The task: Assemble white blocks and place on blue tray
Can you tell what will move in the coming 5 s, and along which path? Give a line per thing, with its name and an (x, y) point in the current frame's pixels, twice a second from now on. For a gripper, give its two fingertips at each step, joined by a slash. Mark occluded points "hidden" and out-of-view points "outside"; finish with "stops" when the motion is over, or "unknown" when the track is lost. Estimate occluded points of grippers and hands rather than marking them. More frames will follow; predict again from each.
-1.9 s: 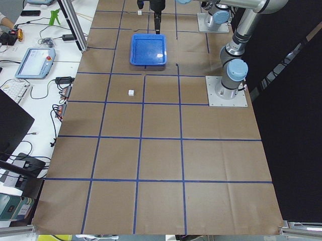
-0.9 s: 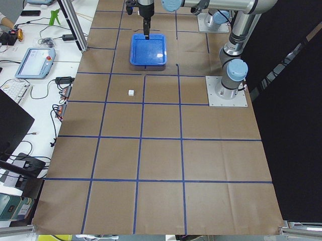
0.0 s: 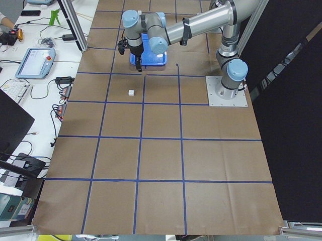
small white block: (131, 93) (131, 93) (131, 93) (131, 91) (131, 82) (133, 71) (143, 52) (147, 50) (150, 50) stops
robot's left gripper: (141, 71)/(141, 60) (135, 87)/(137, 76) (131, 95)/(133, 85) (132, 96)/(134, 89) (131, 93)/(132, 89) (131, 72)/(135, 70) (141, 54)/(145, 54) (147, 51)/(151, 51) (149, 52)/(153, 52) (146, 51)/(155, 50) (145, 41)/(156, 40)
robot's right gripper: outside outside outside outside outside (148, 4)/(138, 4) (146, 9)/(137, 9) (147, 11)/(137, 11) (147, 13)/(138, 13) (144, 14)/(140, 14) (143, 12)/(139, 12)

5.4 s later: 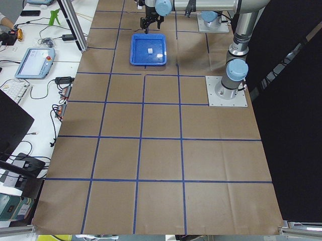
small white block: (139, 7) (144, 12) (148, 18) (149, 29) (150, 39) (150, 43) (150, 47) stops
robot's left gripper: (147, 34)/(158, 30) (150, 28)/(157, 20) (151, 30)/(153, 20) (152, 29)/(154, 19) stops
robot's right gripper: (143, 8)/(139, 8) (148, 11)/(144, 11) (152, 19)/(148, 19) (152, 31)/(148, 31) (153, 41)/(149, 41) (153, 46)/(149, 46) stops

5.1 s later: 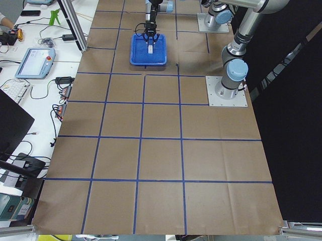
robot's right gripper: (154, 48)/(149, 48) (154, 48)/(150, 48) (154, 48)/(149, 48) (155, 48)/(149, 48) (155, 43)/(144, 42) (155, 34)/(145, 32) (156, 22)/(147, 18) (157, 10)/(152, 4) outside outside outside

